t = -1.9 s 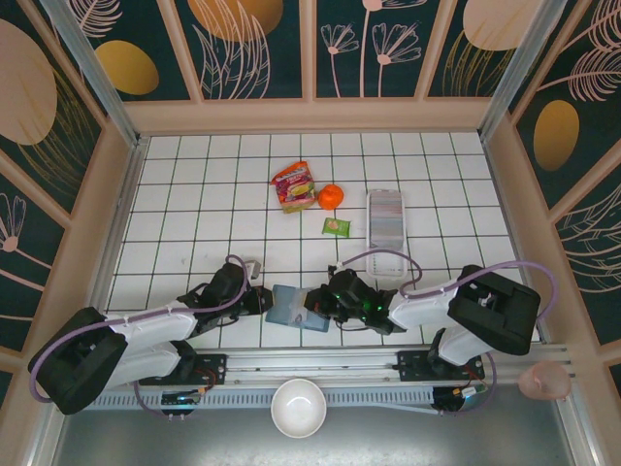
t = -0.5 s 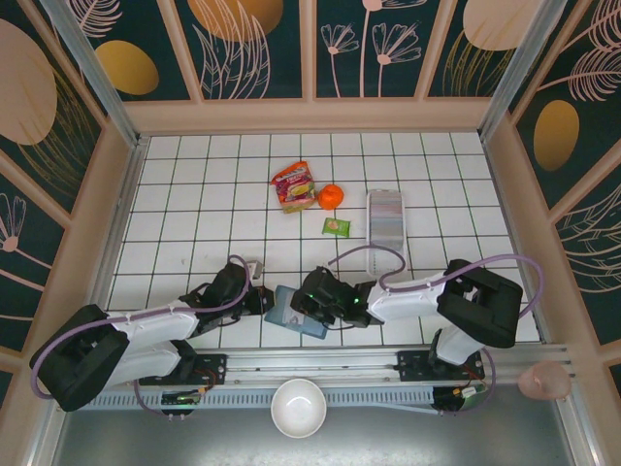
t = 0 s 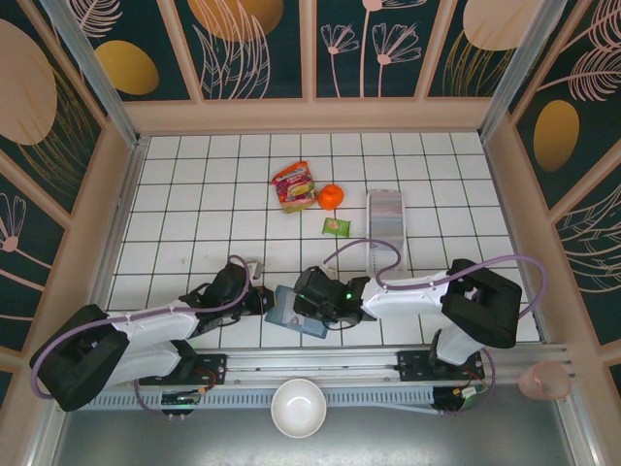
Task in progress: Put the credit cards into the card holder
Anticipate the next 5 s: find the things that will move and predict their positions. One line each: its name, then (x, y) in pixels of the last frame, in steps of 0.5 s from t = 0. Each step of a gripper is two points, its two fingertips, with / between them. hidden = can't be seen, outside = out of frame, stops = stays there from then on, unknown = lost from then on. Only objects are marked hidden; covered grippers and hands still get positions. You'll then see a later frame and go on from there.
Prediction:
blue card holder: (297, 312) (297, 312) (296, 313) (298, 311) (306, 302) (309, 293) stops
pale patterned credit card: (294, 310) (291, 310) (285, 310) (283, 308) (290, 302) (294, 299) stops
robot's left gripper: (272, 298)/(274, 298) (273, 298)/(274, 298) (273, 298)/(274, 298) (272, 299)/(274, 299) (277, 299)/(278, 299) (272, 295)/(274, 295) (284, 286)/(286, 286) (288, 296)/(289, 296) stops
robot's right gripper: (300, 305)/(311, 308) (299, 309)/(306, 310) (291, 310)/(298, 311) (288, 310)/(296, 311) (294, 298)/(301, 299) (297, 289)/(304, 290) (317, 285)/(326, 286) (322, 298)/(332, 300) (320, 302)/(331, 304) (319, 302)/(328, 304) (317, 297)/(325, 299)

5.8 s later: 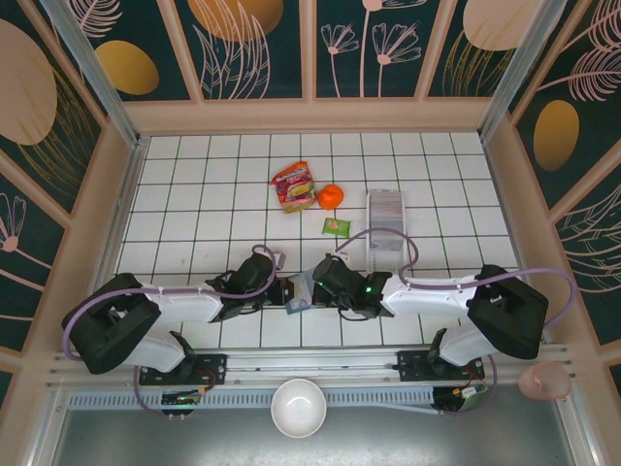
robot's left gripper: (293, 289)/(293, 289) (291, 289)/(291, 289) (290, 288)/(291, 288) (274, 276)/(279, 276) (269, 265)/(277, 264) (282, 268)/(288, 267) (284, 276)/(290, 275) (283, 279)/(288, 278) stops
robot's right gripper: (319, 290)/(319, 290) (309, 291)/(309, 291) (298, 293)/(301, 293) (294, 294)/(299, 295) (286, 297)/(301, 298) (295, 282)/(311, 278) (337, 255)/(352, 231) (392, 225)/(400, 203) (385, 237)/(390, 211) (381, 247)/(383, 222) (383, 245)/(382, 226)

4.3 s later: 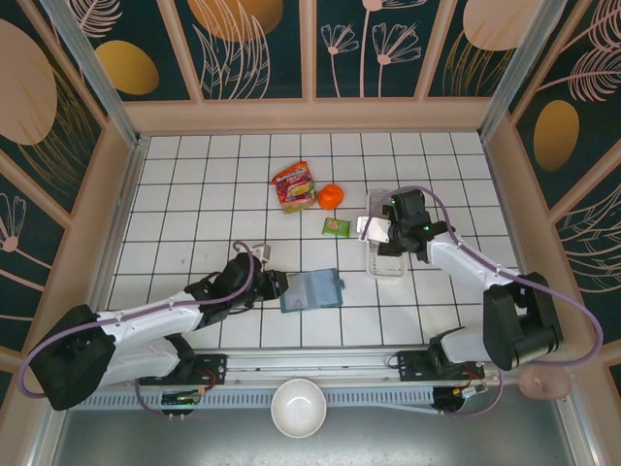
pale patterned credit card: hidden hidden hidden hidden hidden hidden hidden hidden (344, 249) (320, 284) (316, 285)
robot's left gripper: (283, 280)/(287, 280) (282, 282)/(286, 281) (284, 283)/(286, 282) (285, 285)/(287, 284) (285, 284)/(287, 284) (286, 285)/(287, 285) (287, 284)/(288, 284) (286, 282)/(287, 282) (280, 281)/(284, 281) (281, 291)/(289, 289) (282, 294)/(290, 292)
robot's right gripper: (380, 243)/(383, 217) (383, 246)/(383, 223) (384, 244)/(382, 227) (384, 242)/(383, 230) (384, 240)/(384, 234) (385, 241)/(385, 239) (384, 239)/(384, 239) (381, 241)/(381, 241) (345, 244)/(346, 244) (316, 283)/(317, 283) (315, 281)/(315, 281)

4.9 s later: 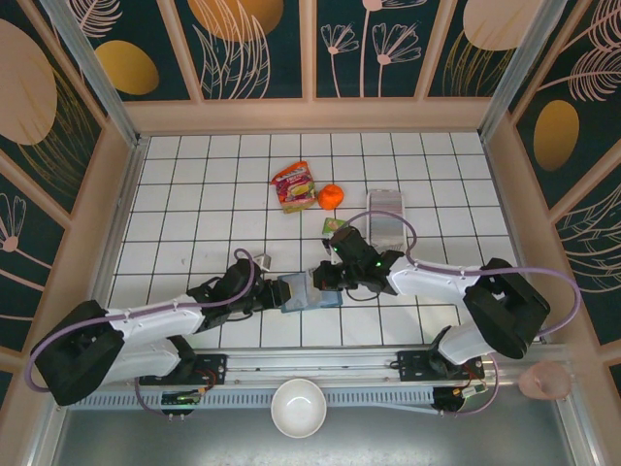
pale patterned credit card: (316, 285) (316, 285) (314, 284) (314, 285) (314, 287) (313, 288) (310, 288) (307, 289) stops
robot's right gripper: (315, 282)/(315, 282) (315, 283)/(315, 283) (312, 280)/(312, 280) (314, 282)/(314, 282) (315, 284)/(315, 284) (313, 285)/(313, 285) (312, 286)/(312, 286) (310, 288)/(311, 288) (304, 287)/(315, 289) (309, 288)/(318, 289) (302, 289)/(312, 289)

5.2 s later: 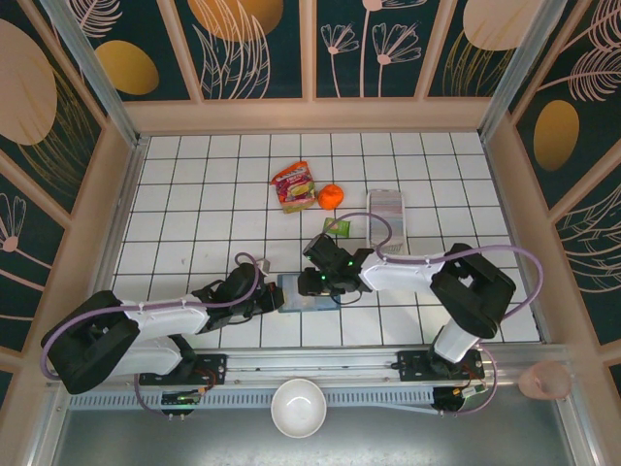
robot's right gripper: (303, 289)/(315, 289) (309, 290)/(313, 290) (301, 291)/(308, 291) (305, 290)/(312, 290) (306, 292)/(314, 292) (298, 291)/(305, 291) (297, 294)/(304, 293) (296, 291)/(307, 290) (311, 303)/(322, 302) (315, 306)/(329, 306) (303, 301)/(318, 301)

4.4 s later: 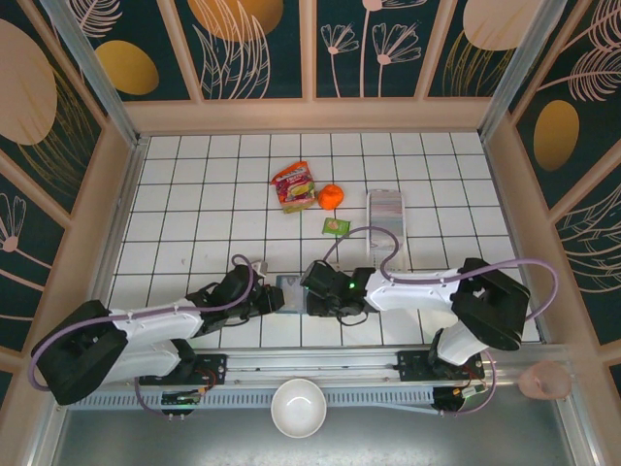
robot's left gripper: (279, 298)/(284, 298) (281, 299)/(284, 299) (279, 297)/(282, 296) (278, 296)/(279, 296) (278, 296)/(279, 296) (278, 296)/(279, 296) (278, 296)/(279, 296) (277, 297)/(278, 297) (278, 297)/(278, 297) (276, 298)/(276, 298) (266, 293)/(269, 292)
robot's right gripper: (314, 306)/(328, 306) (307, 303)/(322, 303) (295, 296)/(309, 297) (288, 291)/(301, 293) (296, 287)/(310, 289) (308, 300)/(322, 303) (301, 299)/(318, 302) (290, 290)/(307, 295) (285, 281)/(299, 288) (282, 282)/(294, 289) (279, 281)/(290, 288)

